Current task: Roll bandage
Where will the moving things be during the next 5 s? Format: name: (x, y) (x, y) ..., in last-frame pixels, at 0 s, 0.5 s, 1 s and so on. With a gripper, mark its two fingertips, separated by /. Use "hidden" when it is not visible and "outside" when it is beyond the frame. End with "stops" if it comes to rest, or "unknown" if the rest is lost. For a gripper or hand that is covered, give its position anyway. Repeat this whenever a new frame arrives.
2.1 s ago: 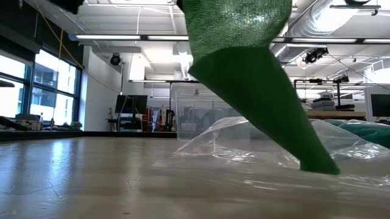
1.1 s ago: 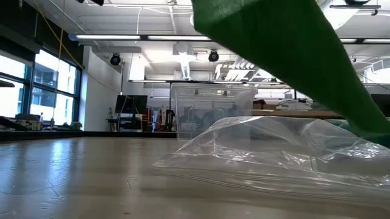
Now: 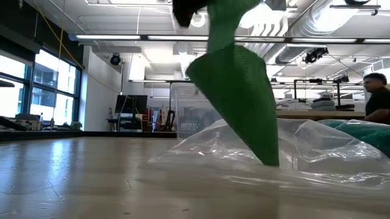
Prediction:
green bandage roll: (238, 79) (308, 52) (338, 40) (350, 27) (361, 15) (373, 3) (366, 13) (344, 29) (349, 35) (334, 44) (317, 57)

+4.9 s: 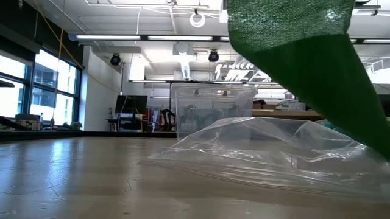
green bandage roll: (314, 58) (332, 55) (379, 43) (350, 43) (320, 57) (302, 68) (298, 68) (302, 68) (303, 69) (303, 69) (307, 65)

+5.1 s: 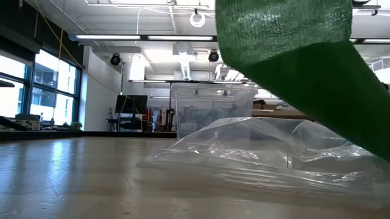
green bandage roll: (308, 64) (302, 66) (308, 66) (306, 64) (326, 37) (312, 35) (298, 34) (286, 34) (278, 36) (296, 37) (311, 82)

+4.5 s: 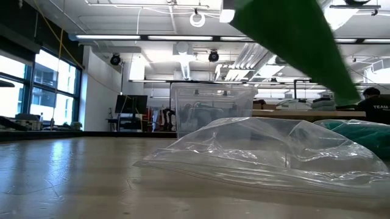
green bandage roll: (296, 37) (311, 82) (320, 145) (320, 146) (320, 146) (320, 146) (320, 146) (320, 146) (320, 146) (320, 146) (322, 142)
empty clear zip bag: (270, 158) (267, 159) (265, 158) (265, 158) (265, 158) (265, 158) (265, 158) (265, 158) (265, 158) (265, 158) (261, 160)
robot's left gripper: outside outside outside (128, 11)/outside (104, 50)/(87, 23) (118, 54)/(98, 28) (129, 45)/(114, 15) (131, 42)/(116, 11) (132, 42)/(113, 9) (86, 26)/outside (128, 50)/(103, 15)
robot's right gripper: outside outside outside (275, 49)/(270, 59) (301, 111)/(289, 119) (389, 129)/(351, 125) (354, 138)/(348, 145) (324, 122)/(323, 133) (321, 114)/(321, 132) (264, 109)/(280, 133) (272, 144)/(289, 170)

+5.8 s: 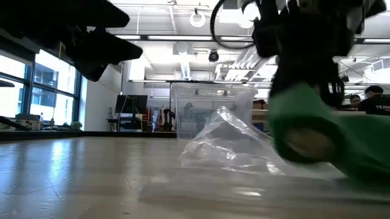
green bandage roll: (326, 135) (241, 52) (275, 52) (279, 61) (282, 69) (284, 72) (285, 70) (255, 61) (226, 51) (195, 44) hidden
empty clear zip bag: (253, 164) (238, 156) (238, 156) (237, 157) (237, 157) (236, 157) (236, 157) (234, 157) stops
robot's left gripper: (141, 52)/(128, 24) (158, 31)/(152, 0) outside outside outside outside outside outside outside outside outside
robot's right gripper: (273, 111)/(274, 112) (256, 7)/(256, 7) outside outside outside outside outside outside outside (218, 22)/(220, 37) outside

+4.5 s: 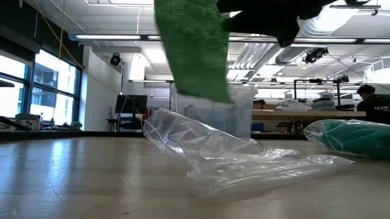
green bandage roll: (195, 44) hidden hidden hidden hidden hidden hidden hidden (212, 5) hidden hidden
robot's right gripper: (218, 22)/(220, 37) outside outside outside outside outside outside outside/(256, 22) outside outside outside

